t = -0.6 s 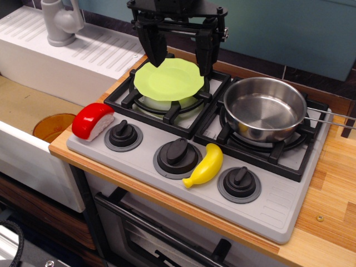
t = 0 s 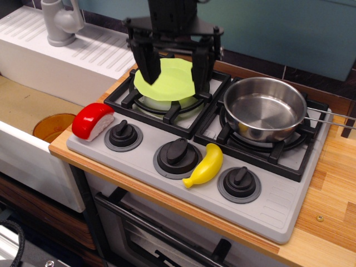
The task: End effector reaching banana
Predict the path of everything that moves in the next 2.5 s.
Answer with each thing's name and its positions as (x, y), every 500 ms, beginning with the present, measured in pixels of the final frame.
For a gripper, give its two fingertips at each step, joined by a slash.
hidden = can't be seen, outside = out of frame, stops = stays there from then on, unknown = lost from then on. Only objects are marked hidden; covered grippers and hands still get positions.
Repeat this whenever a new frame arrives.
black robot gripper: (151, 84)/(199, 93) (167, 121)/(217, 132) (166, 154)/(215, 165) (170, 173)/(220, 186) (184, 179)/(230, 191) (193, 174)/(233, 185)

